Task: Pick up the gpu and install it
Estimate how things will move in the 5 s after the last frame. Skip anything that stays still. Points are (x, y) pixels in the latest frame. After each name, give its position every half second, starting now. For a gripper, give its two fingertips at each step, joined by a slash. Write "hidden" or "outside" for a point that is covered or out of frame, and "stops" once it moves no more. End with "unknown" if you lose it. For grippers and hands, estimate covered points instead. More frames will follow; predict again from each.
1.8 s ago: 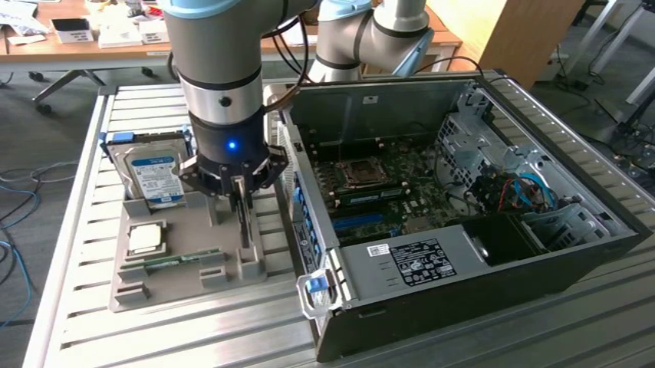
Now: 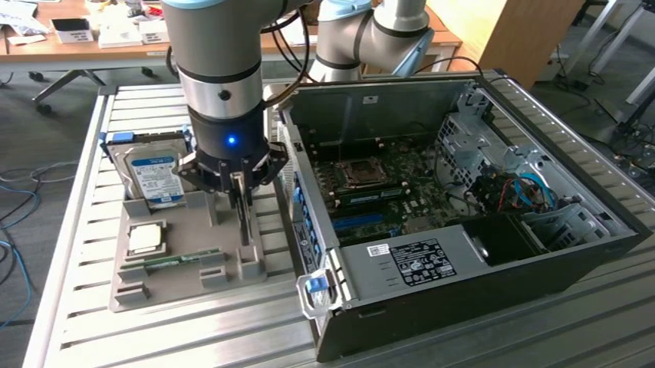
graphics card: (243, 209) (242, 206) (242, 204) (242, 202) (241, 200) (241, 199) (241, 197) (241, 194) (241, 189) (240, 185) (239, 182)
gripper: (246, 202)/(234, 203) (246, 200)/(234, 201) (246, 197)/(234, 199) (246, 195)/(234, 196) (246, 193)/(233, 194) (246, 191)/(233, 193) (246, 189)/(233, 190) (245, 186)/(233, 187) (245, 182)/(232, 183) (245, 178)/(232, 179) (244, 173)/(231, 175)

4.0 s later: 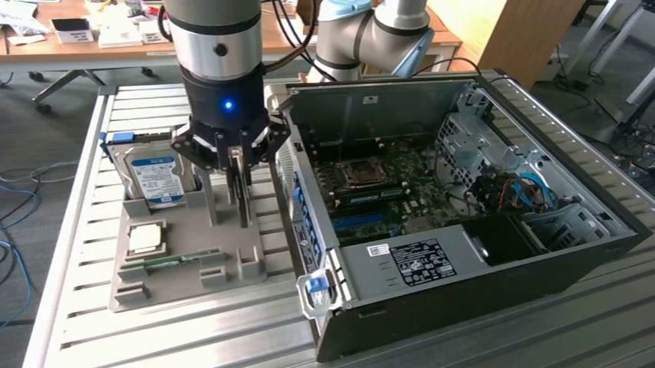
graphics card: (241, 189) (240, 185) (239, 182) (239, 181) (239, 179) (239, 178) (238, 175) (238, 172) (238, 168) (238, 163) (237, 159)
gripper: (245, 182)/(232, 183) (245, 178)/(232, 179) (244, 173)/(231, 175) (244, 169)/(231, 171) (244, 169)/(231, 171) (244, 169)/(231, 171) (244, 167)/(230, 169) (243, 164)/(230, 165) (243, 159)/(229, 161) (243, 155)/(229, 157) (242, 151)/(228, 153)

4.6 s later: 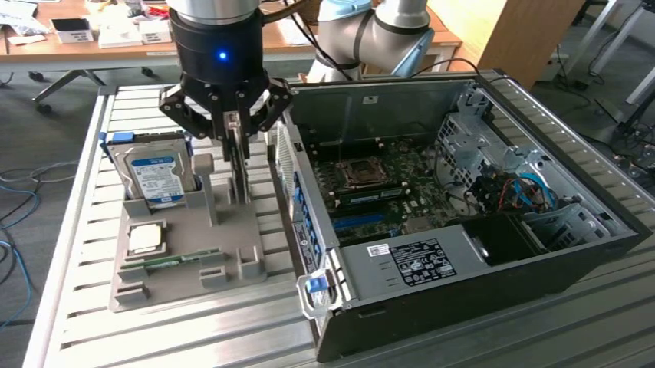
graphics card: (237, 163) (237, 158) (236, 154) (236, 149) (235, 145) (235, 143) (235, 141) (235, 139) (235, 136) stops
gripper: (243, 154)/(229, 156) (242, 150)/(228, 152) (242, 147)/(228, 148) (242, 143)/(227, 145) (241, 139)/(227, 141) (241, 136)/(226, 138) (241, 135)/(226, 136) (241, 134)/(226, 135) (241, 131)/(226, 132) stops

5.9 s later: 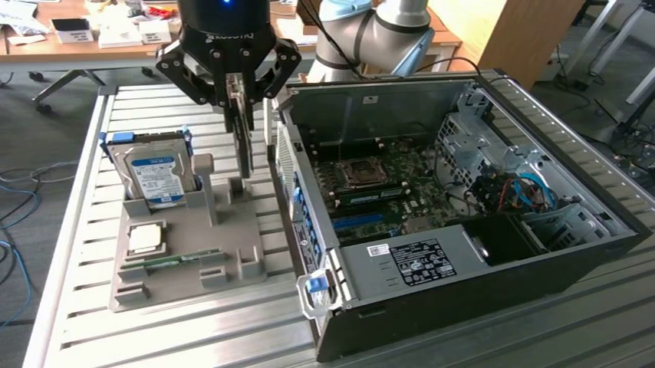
graphics card: (241, 129) (247, 128) (255, 126) (264, 124) (273, 123) (282, 121) (292, 119) (302, 118) (311, 116) (321, 115) (330, 114)
gripper: (247, 126)/(232, 127) (253, 125)/(238, 126) (261, 123)/(246, 124) (269, 121)/(254, 122) (277, 118)/(263, 120) (285, 117)/(271, 118) (294, 115)/(280, 117) (303, 114)/(290, 115) (313, 112)/(299, 113) (322, 110)/(309, 111) (332, 109)/(319, 110)

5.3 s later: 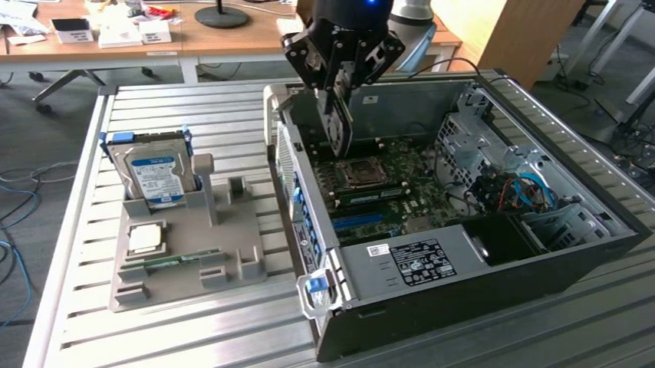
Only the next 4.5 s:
graphics card: (336, 113) (344, 112) (355, 111) (366, 110) (380, 109) (392, 108) (400, 108) (405, 109) (410, 110) (417, 110)
gripper: (338, 108)/(325, 109) (347, 107)/(335, 108) (358, 106)/(345, 107) (369, 105)/(357, 106) (380, 104)/(368, 105) (392, 103)/(380, 104) (402, 102)/(390, 103) (405, 102)/(394, 103) (406, 102)/(395, 103) (416, 101)/(405, 102)

